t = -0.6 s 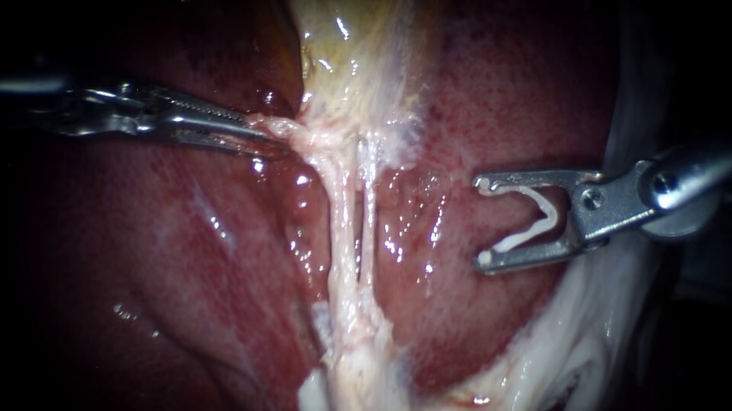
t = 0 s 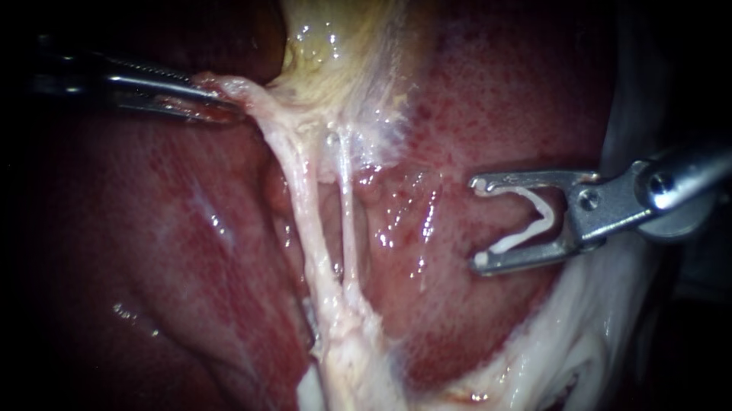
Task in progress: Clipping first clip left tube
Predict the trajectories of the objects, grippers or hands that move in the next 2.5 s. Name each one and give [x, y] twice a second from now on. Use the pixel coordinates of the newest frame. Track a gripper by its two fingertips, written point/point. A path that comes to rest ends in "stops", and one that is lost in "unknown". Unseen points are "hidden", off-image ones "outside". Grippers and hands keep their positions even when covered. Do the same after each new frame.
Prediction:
white surgical clip: [522, 219] [421, 274] [379, 279] [362, 290] [339, 314] [314, 341]
right gripper: [471, 184]/[476, 266] [377, 242]/[373, 317] [342, 249]/[334, 316] [329, 267]/[318, 328] [302, 291]/[294, 355] [269, 316]/[267, 384]

